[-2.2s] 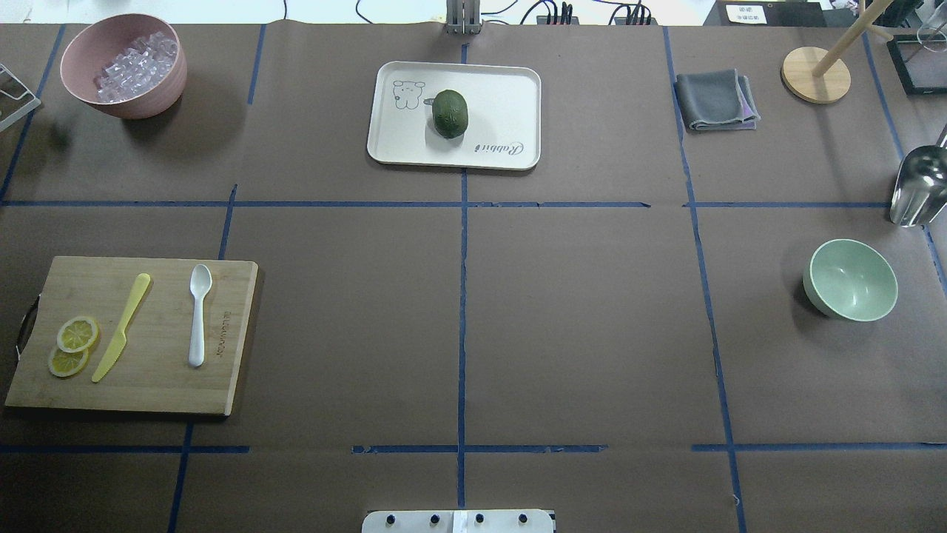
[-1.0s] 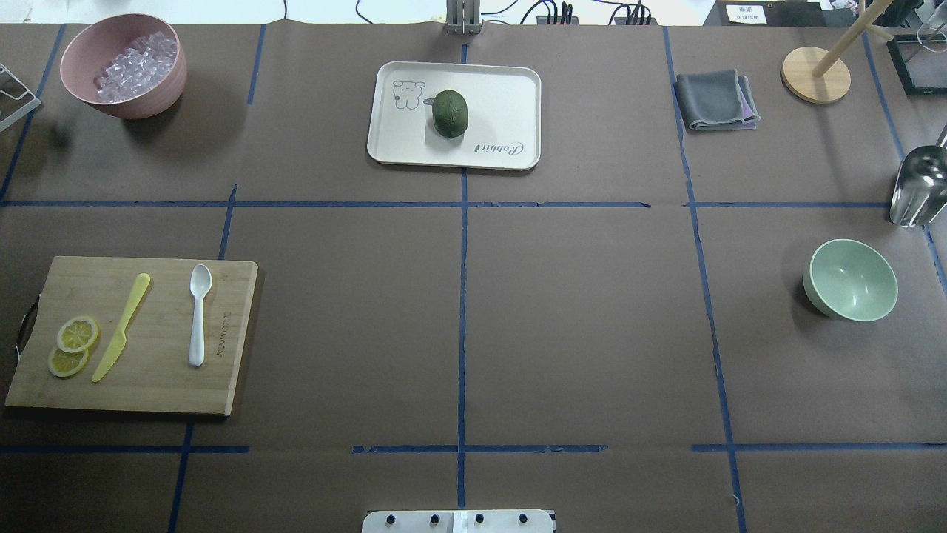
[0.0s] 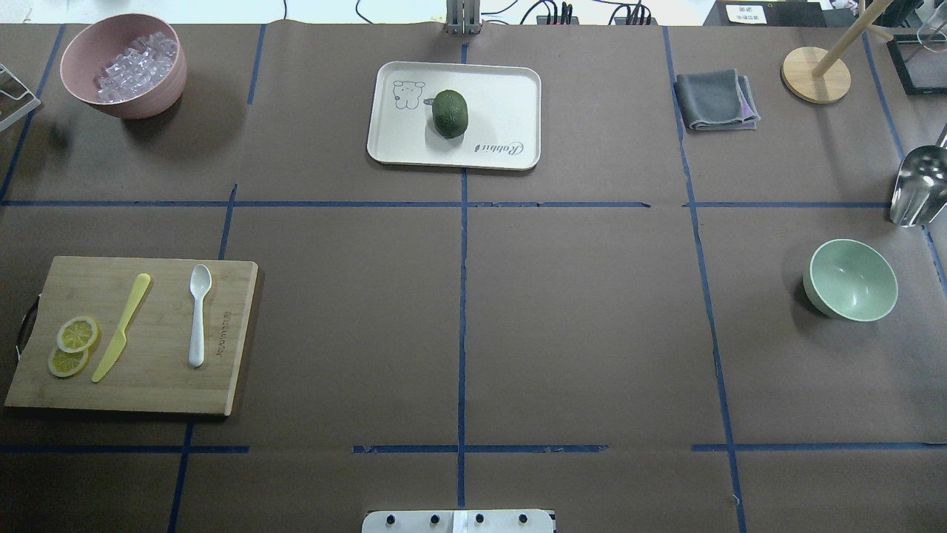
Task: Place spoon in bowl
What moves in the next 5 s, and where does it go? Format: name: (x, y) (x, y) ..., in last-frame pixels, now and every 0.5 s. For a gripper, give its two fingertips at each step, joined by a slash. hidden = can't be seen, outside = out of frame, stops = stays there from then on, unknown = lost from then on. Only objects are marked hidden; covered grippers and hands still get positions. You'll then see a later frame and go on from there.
light green bowl: (851, 280) (851, 280) (851, 280) (840, 272) (819, 257) (797, 242) (717, 227) (551, 238) (477, 266) (459, 284) (456, 293)
robot's right gripper: outside (920, 236)/outside (888, 269)/(937, 267) (872, 280)/(918, 278) (874, 279)/(894, 279) (864, 270)/(866, 269) (762, 227)/(764, 227) (587, 248)/(589, 249) (511, 277)/(513, 278) (503, 299)/(505, 299) (496, 301)/(501, 302)

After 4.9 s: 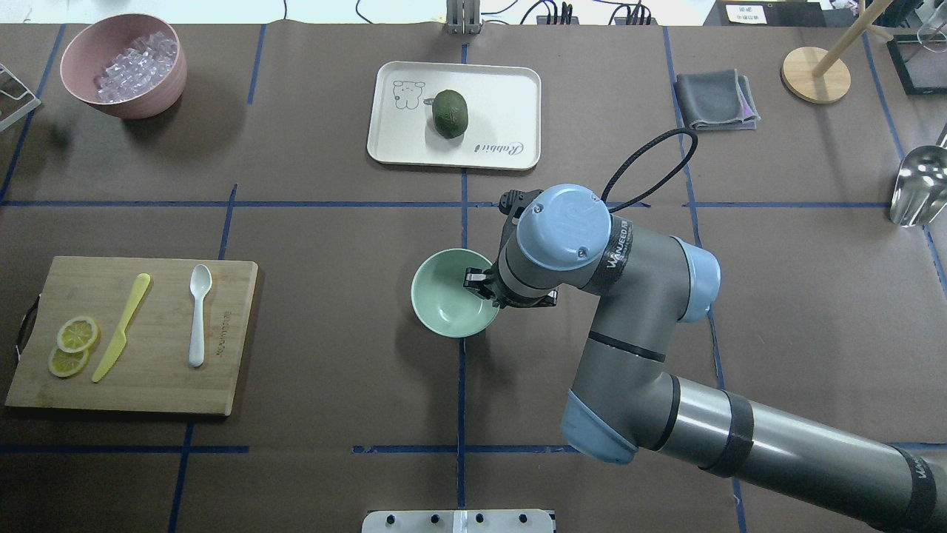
robot's left gripper: outside outside outside outside (38, 267)/(105, 260) (125, 301)/(185, 292) (164, 307)/(218, 300) (177, 314)/(223, 309) (182, 313)/(217, 309) stops
robot's right gripper: (498, 301)/(501, 302) (485, 299)/(510, 304) (494, 263)/(550, 274) (567, 221)/(626, 221) (665, 182)/(724, 176) (728, 172)/(786, 163) (748, 174)/(806, 166) stops

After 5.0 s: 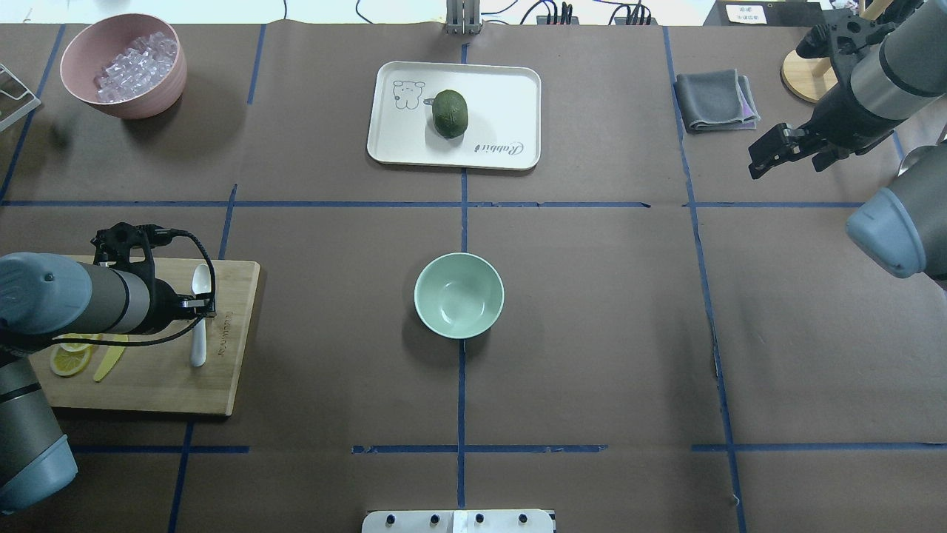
white plastic spoon: (200, 312) (198, 316) (227, 318) (319, 316) (412, 313) (457, 313) stops
robot's left gripper: (186, 313)/(214, 310) (196, 312)/(205, 310) (204, 316)/(214, 315) (328, 293)/(339, 290) (432, 291)/(441, 288) (454, 307)/(464, 304) (451, 310)/(475, 303) (410, 297)/(469, 282) (265, 254)/(331, 252) (96, 187)/(162, 197) outside
robot's right gripper: (753, 173)/(812, 166) (754, 174)/(813, 167) (760, 177)/(818, 170) (812, 191)/(868, 184) (872, 187)/(928, 178) (884, 185)/(940, 176) (886, 185)/(942, 176) (894, 193)/outside outside outside outside

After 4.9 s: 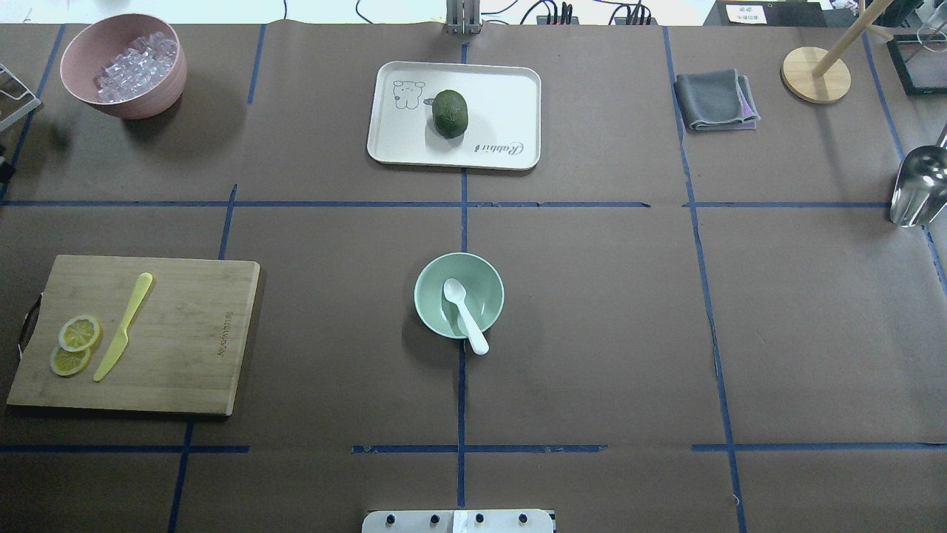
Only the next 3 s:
robot's left gripper: outside/(10, 178) outside outside outside outside stops

